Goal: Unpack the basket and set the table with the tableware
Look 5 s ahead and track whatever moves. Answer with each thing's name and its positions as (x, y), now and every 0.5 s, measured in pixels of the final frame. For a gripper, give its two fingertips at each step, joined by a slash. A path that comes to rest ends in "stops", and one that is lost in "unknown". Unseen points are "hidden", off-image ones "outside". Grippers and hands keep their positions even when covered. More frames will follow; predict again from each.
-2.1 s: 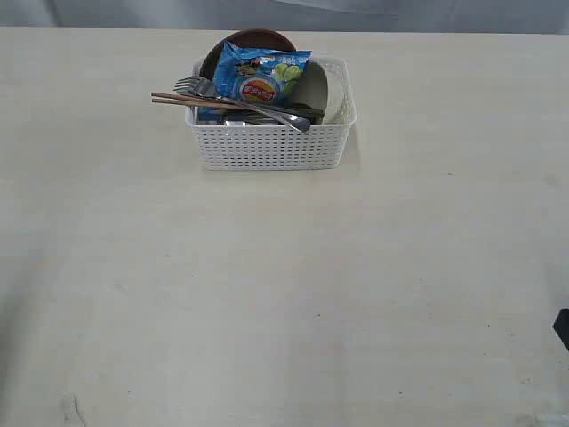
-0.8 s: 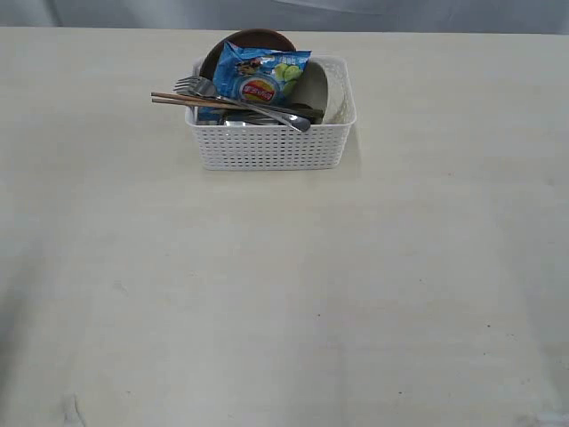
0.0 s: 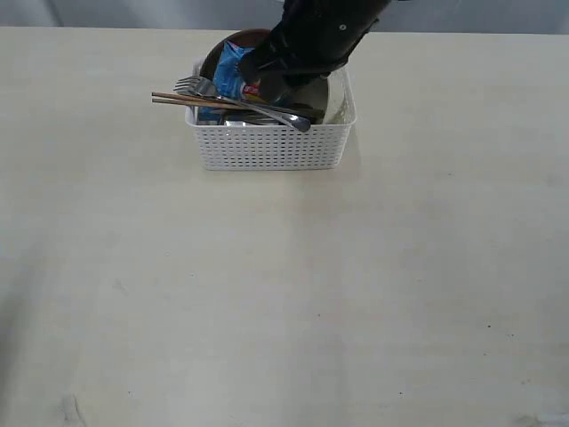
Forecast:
metal fork: (238, 102) (238, 102) (238, 102) (243, 115) (254, 133) (250, 174) (246, 189) (244, 195) (246, 211) (275, 246) (295, 267)
metal table knife: (251, 103) (251, 103) (251, 103) (250, 101) (249, 100) (249, 100) (249, 100) (249, 100) (247, 103) (238, 119) (236, 123)
white ceramic bowl: (313, 93) (313, 93) (313, 93) (313, 91) (313, 91) (313, 91) (313, 91) (313, 91) (311, 91) (301, 94) (299, 94)
white plastic basket: (271, 116) (271, 116) (271, 116) (271, 114) (271, 112) (271, 112) (271, 112) (271, 112) (270, 114) (261, 125) (260, 127)
blue chip bag: (254, 82) (254, 82) (254, 82) (254, 80) (254, 78) (254, 78) hidden hidden (252, 81) (239, 95) (236, 98)
brown plate: (249, 71) (249, 71) (249, 71) (249, 70) (249, 69) hidden (249, 68) (249, 68) (245, 72) (228, 87) (224, 90)
pair of wooden chopsticks: (235, 105) (235, 105) (235, 105) (235, 103) (236, 102) (236, 101) (236, 101) (236, 101) (234, 105) (227, 126) (226, 130)
robot's right gripper: (263, 97)/(289, 85) (268, 114)/(291, 101) (255, 129)/(274, 111) (264, 119)/(269, 114) (273, 87)/(273, 86) (234, 166)/(252, 150) (243, 214)/(254, 182) (238, 207)/(243, 184) (229, 216)/(230, 214) (256, 235)/(258, 234) (309, 260)/(311, 259)

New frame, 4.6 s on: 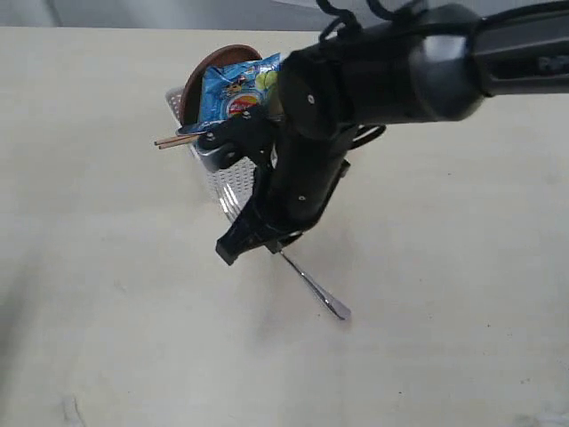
metal fork: (281, 253) (299, 271) (307, 277) (310, 274) (312, 271) stops
metal table knife: (236, 123) (236, 123) (236, 123) (236, 123) (236, 123) (233, 119) (227, 112) (226, 109) (226, 109) (226, 104) (226, 92)
white plastic basket: (260, 127) (260, 127) (260, 127) (260, 127) (260, 127) (258, 125) (254, 119) stops
blue chip bag: (236, 98) (236, 98) hidden hidden hidden (236, 98) hidden (231, 87) stops
brown plate: (224, 90) (224, 90) (224, 90) (224, 90) (224, 90) (223, 87) (221, 82) hidden (220, 76) stops
pair of wooden chopsticks: (226, 130) (226, 130) (226, 130) (226, 130) (226, 130) (222, 126) (215, 116) (212, 112) stops
robot's right gripper: (271, 245)/(272, 244) (311, 266)/(313, 265) (310, 257)/(313, 257) (278, 221)/(317, 212) (203, 123)/(233, 95) (223, 160)/(234, 147) (180, 140)/(192, 131) (159, 94)/(184, 73) (202, 132)/(215, 104) (208, 106)/(209, 103) (211, 90)/(211, 89)

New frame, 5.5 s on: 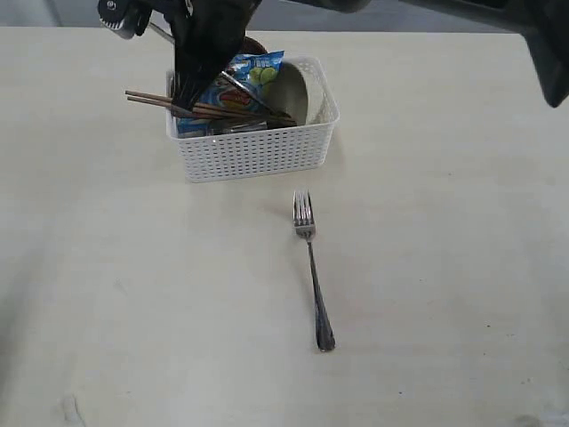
metal table knife: (216, 71) (211, 59) (217, 95) (244, 213) (271, 292) (279, 286) (273, 277) (271, 276) (273, 284) stops
robot's right gripper: (201, 62)/(201, 61) outside (178, 4)/(179, 4) (227, 192)/(228, 192) (250, 244)/(251, 244) (261, 239)/(263, 239) (258, 239)/(260, 239) (259, 236)/(260, 236) (272, 251)/(273, 251) (261, 249)/(282, 252) (256, 240)/(282, 239)

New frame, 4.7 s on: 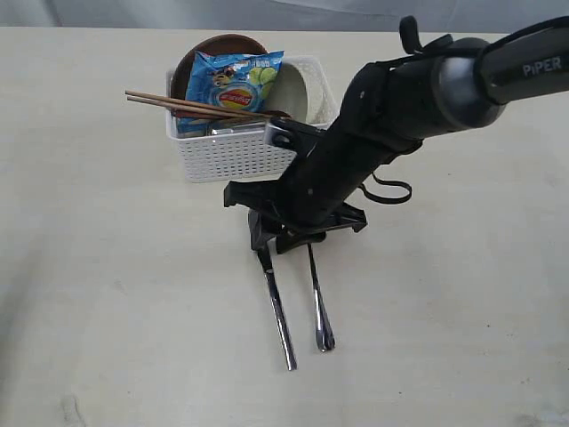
metal table knife: (272, 286) (272, 286) (275, 286) (272, 284) (277, 270) (281, 271) (282, 276) stops
robot's right gripper: (255, 246)/(281, 250) (263, 255)/(291, 248) (271, 299)/(299, 282) (270, 292)/(279, 287) (274, 275)/(283, 272) (274, 274)/(284, 274) (283, 290)/(293, 290) (281, 281)/(291, 281) (262, 271)/(300, 269) (183, 104)/(223, 89) (293, 74)/(330, 59)

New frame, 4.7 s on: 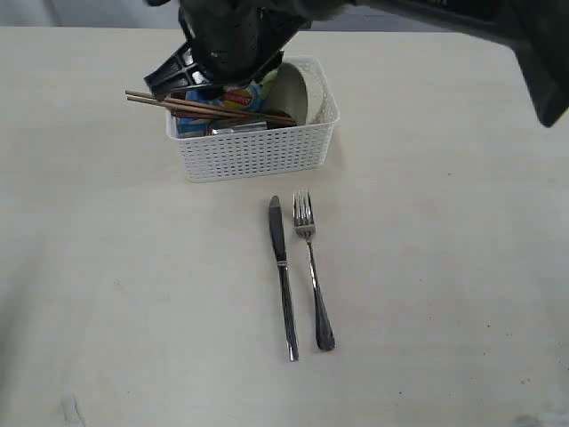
white ceramic bowl: (292, 94) (292, 94) (292, 94) (292, 98) (296, 95) (316, 84) (337, 63) (360, 32) (374, 28) (421, 99) (461, 181)
white plastic basket: (252, 120) (252, 120) (252, 120) (252, 120) (257, 121) (274, 119) (280, 118) stops
blue chip bag: (230, 90) (230, 90) (230, 90) (228, 90) (222, 85) (237, 80) (246, 80) (254, 81) stops
brown plate: (220, 78) (220, 78) (220, 78) (220, 78) (225, 75) (240, 72) (247, 71) stops
pair of wooden chopsticks: (210, 109) (210, 109) (210, 109) (207, 107) (203, 114) (232, 113) (239, 115) (236, 118) (244, 124) stops
robot's right gripper: (219, 94)/(255, 76) (285, 73)/(322, 60) (287, 94)/(323, 78) (308, 91)/(319, 86) (319, 76)/(322, 74) (351, 54)/(354, 52) (361, 32)/(364, 29) outside outside (520, 36)/(526, 34) (489, 201)/(494, 202)

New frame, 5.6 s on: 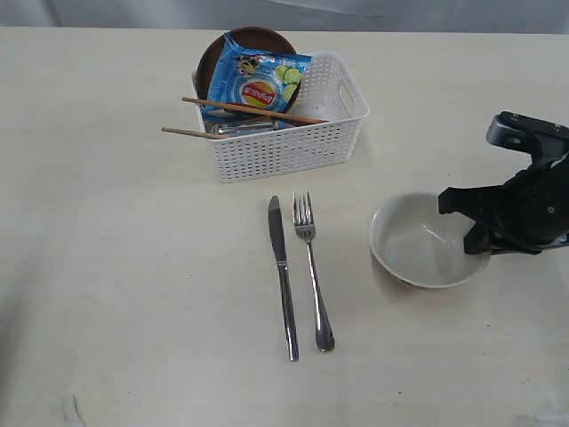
white ceramic bowl: (430, 241) (431, 256) (440, 254) (453, 256) stops
white plastic basket: (280, 118) (280, 118) (280, 118) (280, 118) (280, 118) (280, 118) (278, 116) (259, 110) (202, 132) (190, 137) (190, 137)
blue chip bag: (254, 81) (254, 81) (254, 81) (254, 81) (254, 81) (254, 81) (253, 78) (242, 69) (210, 92) (204, 96) (204, 96)
brown plate: (249, 71) (249, 71) (249, 71) (249, 71) (249, 71) (249, 71) (248, 69) (239, 62) (202, 85) (195, 90) (195, 90)
pair of wooden chopsticks: (245, 125) (245, 125) (245, 125) (245, 125) (245, 125) (245, 125) (243, 119) (221, 104) (168, 137) (157, 143) (157, 143)
robot's right gripper: (470, 249)/(474, 250) (472, 262)/(476, 263) (483, 264)/(488, 265) (478, 256)/(521, 260) (463, 92)/(505, 103) (359, 73)/(394, 79) (343, 108)/(374, 112) (320, 114)/(322, 115) (263, 139)/(270, 140) (240, 80)/(275, 80) (144, 125)/(175, 106)

